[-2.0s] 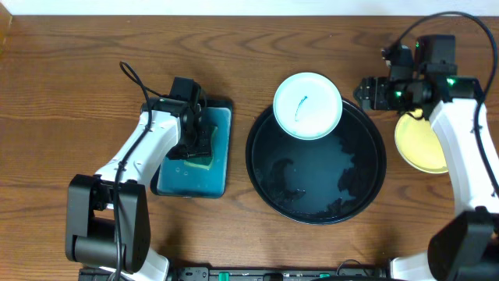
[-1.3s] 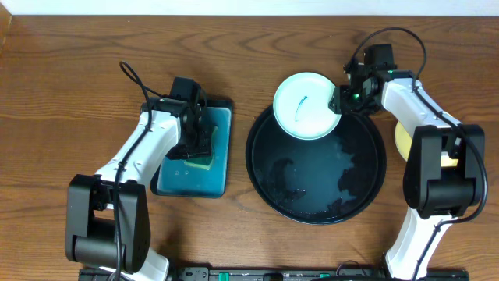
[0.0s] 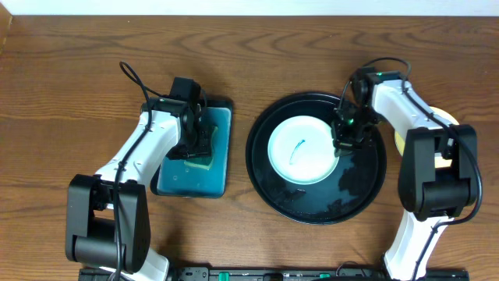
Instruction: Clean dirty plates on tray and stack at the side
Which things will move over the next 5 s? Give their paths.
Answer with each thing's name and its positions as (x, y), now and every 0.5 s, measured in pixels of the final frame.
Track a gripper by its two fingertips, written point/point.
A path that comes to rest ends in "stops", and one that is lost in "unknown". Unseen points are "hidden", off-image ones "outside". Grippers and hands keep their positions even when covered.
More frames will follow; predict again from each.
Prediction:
green and yellow sponge: (201, 147) (201, 147) (201, 147) (201, 147) (201, 147) (201, 147) (201, 147) (200, 141) (197, 127) (193, 120) (193, 119)
robot's left gripper: (186, 154)/(205, 152) (186, 154)/(205, 153) (186, 154)/(205, 152) (189, 145)/(208, 144) (191, 146)/(207, 144) (192, 143)/(208, 141) (199, 145)/(205, 145) (198, 146)/(200, 145) (194, 125)/(196, 125) (186, 117)/(188, 117) (189, 116)/(190, 115)
robot's right gripper: (337, 155)/(337, 155) (331, 143)/(331, 143) (328, 146)/(328, 146) stops

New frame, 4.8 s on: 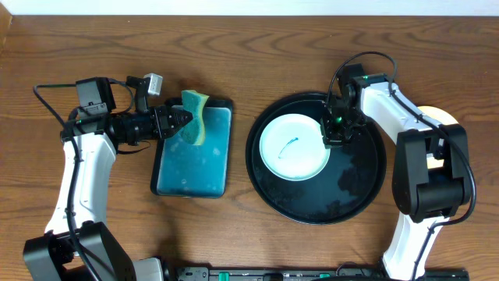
pale mint plate: (295, 147) (295, 147) (288, 151) (282, 156) (278, 159) (271, 160) (266, 162) (268, 162) (281, 157) (286, 155) (286, 155)
green and yellow sponge: (193, 118) (192, 120) (189, 123) (189, 123) (189, 123) (189, 123) (189, 123) (189, 123) (193, 135) (204, 147) (211, 149)
round black tray: (316, 158) (316, 158) (316, 158) (315, 158) (310, 158) (305, 160) stops
robot's left gripper: (189, 116)/(190, 116) (187, 119)/(189, 119) (185, 121)/(186, 120) (185, 121)/(186, 120) (185, 121)/(186, 120) (185, 121)/(186, 120) (185, 121)/(186, 120) (185, 121)/(186, 120) (200, 130)/(202, 130) (202, 146)/(204, 146) (214, 148)/(216, 148)
robot's right gripper: (327, 146)/(327, 146) (327, 146)/(327, 146) (320, 149)/(320, 149) (314, 151)/(314, 151) (308, 152)/(308, 152) (302, 153)/(302, 153) (294, 155)/(294, 155) (301, 155)/(301, 155) (319, 151)/(319, 151) stops

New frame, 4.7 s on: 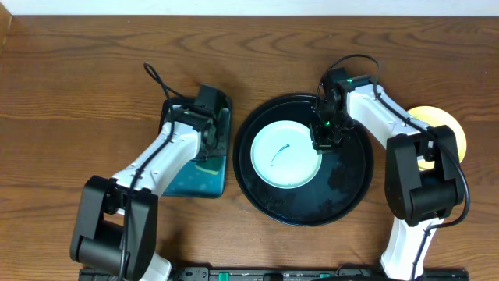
green and yellow sponge: (210, 151) (212, 148) (214, 144) (243, 139) (273, 144) (286, 145) (288, 145) (291, 144) (289, 149) (281, 155) (272, 146)
robot's left gripper: (210, 149)/(212, 149) (218, 146)/(220, 146) (213, 138)/(215, 138) (239, 111)/(242, 111) (283, 134)/(285, 134) (287, 150)/(289, 150) (270, 143)/(272, 144) (281, 133)/(283, 133) (287, 150)/(289, 150) (273, 155)/(275, 155) (265, 143)/(267, 143)

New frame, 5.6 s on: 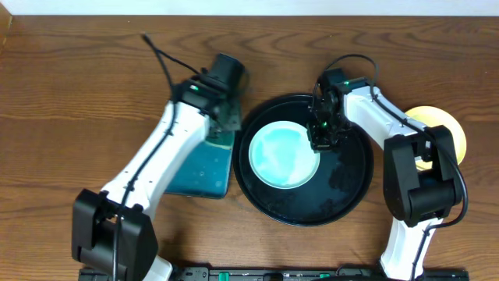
pale mint plate: (284, 155) (290, 141) (302, 131) (321, 126) (328, 123) (321, 120) (315, 116) (315, 114) (331, 107) (373, 99) (422, 108)
green and yellow sponge: (222, 127) (204, 137) (197, 140) (203, 140) (204, 146) stops
robot's left gripper: (218, 121)/(220, 121) (187, 138)/(189, 138) (194, 135)/(196, 135) (202, 135)/(204, 134) (193, 144)/(210, 142) (192, 144)/(210, 143) stops
robot's right gripper: (316, 151)/(316, 151) (315, 152)/(315, 152) (336, 132)/(336, 132) (364, 120)/(364, 120) (362, 114)/(362, 114) (344, 110)/(344, 110) (335, 107)/(335, 107) (337, 106)/(337, 106) (357, 101)/(357, 101) (403, 107)/(403, 107) (464, 134)/(464, 134)

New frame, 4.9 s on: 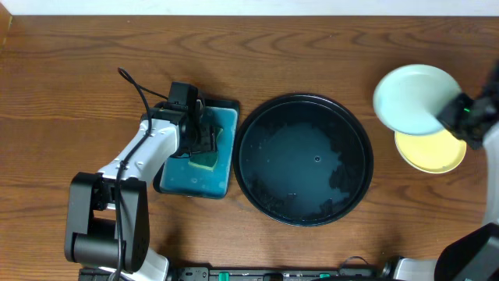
pale mint plate: (417, 99) (436, 135) (430, 138) stops
robot's left gripper: (189, 147)/(213, 144) (188, 147)/(213, 145) (172, 141)/(201, 135) (151, 166)/(183, 156) (133, 170)/(169, 161) (127, 184)/(164, 176) stops
robot's right gripper: (453, 124)/(453, 124) (463, 158)/(466, 163) (412, 123)/(429, 137) (348, 144)/(383, 148) (362, 147)/(403, 145) (372, 165)/(418, 162) (370, 183)/(414, 181) (375, 160)/(423, 156) (369, 152)/(417, 143) (364, 156)/(409, 149) (355, 163)/(398, 156)

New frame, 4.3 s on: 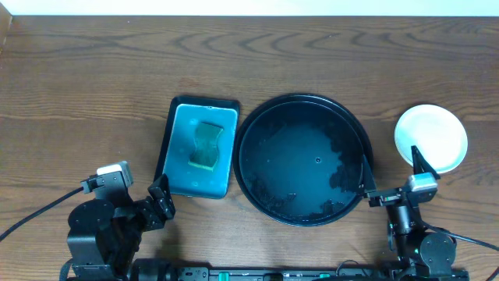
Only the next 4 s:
robot's left gripper: (128, 184)/(164, 177) (128, 184)/(164, 177) (128, 184)/(164, 177) (128, 184)/(164, 177) (128, 186)/(165, 178) (143, 177)/(176, 173) (145, 157)/(179, 157) (145, 160)/(181, 161) (145, 159)/(181, 161)
robot's right gripper: (363, 155)/(410, 147) (355, 163)/(398, 157) stops

